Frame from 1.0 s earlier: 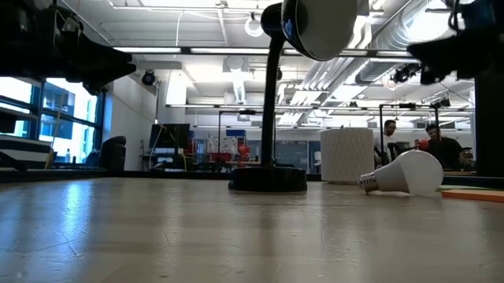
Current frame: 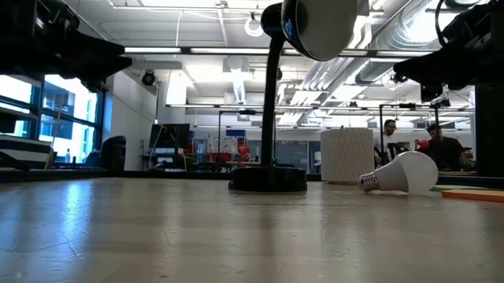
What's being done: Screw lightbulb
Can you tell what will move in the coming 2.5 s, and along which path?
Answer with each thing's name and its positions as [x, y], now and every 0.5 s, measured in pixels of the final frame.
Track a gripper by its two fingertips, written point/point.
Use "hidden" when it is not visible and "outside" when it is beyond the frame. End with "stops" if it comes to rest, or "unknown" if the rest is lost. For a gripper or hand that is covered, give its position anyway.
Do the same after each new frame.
robot's left gripper: [131, 62]/[124, 52] [121, 64]/[107, 56] stops

